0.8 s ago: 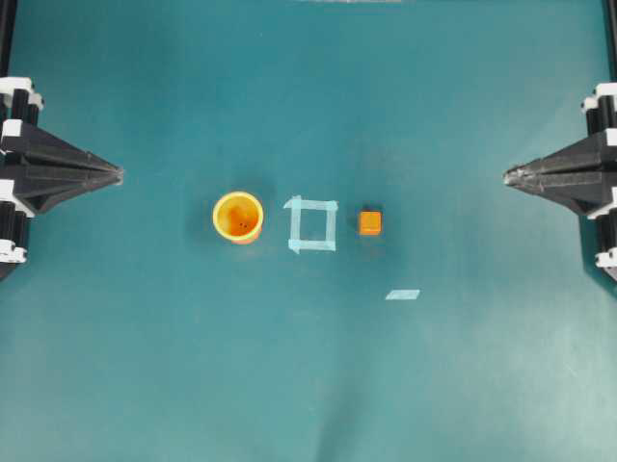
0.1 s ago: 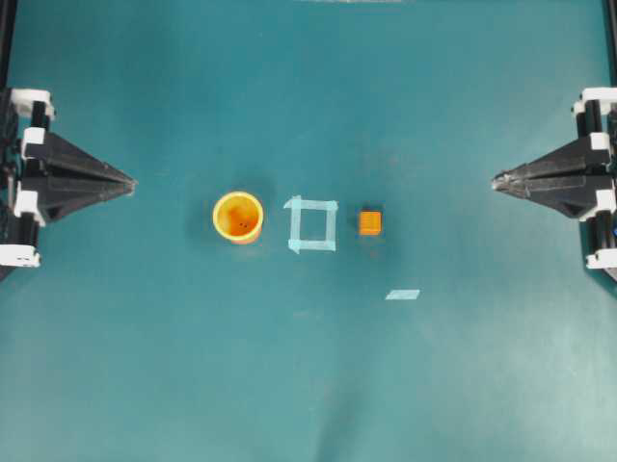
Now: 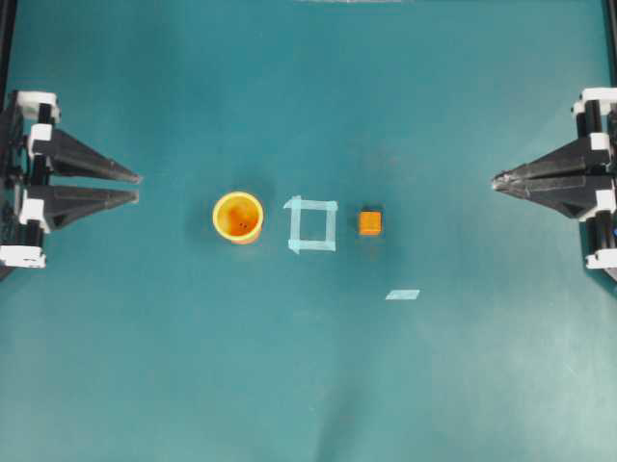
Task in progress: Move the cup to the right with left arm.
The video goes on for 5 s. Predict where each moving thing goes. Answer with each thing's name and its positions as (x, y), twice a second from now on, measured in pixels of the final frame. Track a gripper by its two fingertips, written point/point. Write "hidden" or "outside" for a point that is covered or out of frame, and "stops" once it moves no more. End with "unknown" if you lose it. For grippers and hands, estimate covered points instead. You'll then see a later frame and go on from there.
orange cup: (238, 218) (238, 218) (238, 218) (238, 218) (238, 218) (239, 218) (241, 218) (242, 217) (252, 212) (314, 209) (376, 208)
robot's left gripper: (134, 170)/(132, 198) (159, 174)/(155, 223) (177, 184)/(173, 242) (199, 194)/(196, 257) (208, 192)/(209, 251) (234, 192)/(235, 250) (251, 192)/(252, 250) (252, 196)/(253, 246) (258, 190)/(260, 242) (330, 186)/(332, 241) (387, 187)/(390, 241)

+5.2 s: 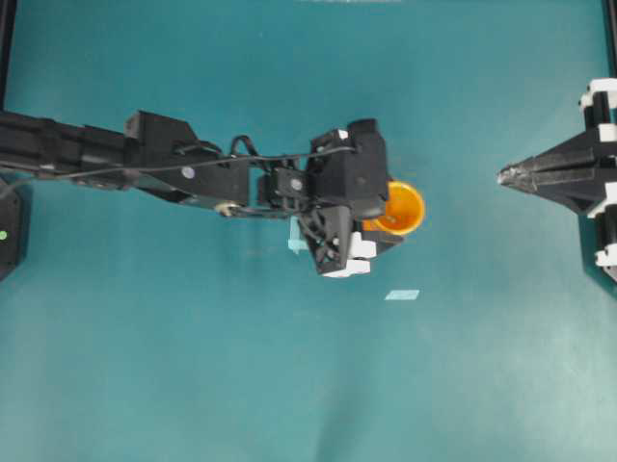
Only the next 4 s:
orange cup: (397, 208) (432, 212) (457, 216) (481, 218) (490, 218) (494, 218) (496, 218) stops
robot's left gripper: (405, 187)/(408, 242) (442, 189)/(446, 243) (465, 196)/(469, 250) (491, 196)/(494, 251) (503, 198)/(506, 251) (503, 198)/(506, 251) (503, 198)/(506, 251) (507, 197)/(510, 249) (508, 197)/(511, 248)

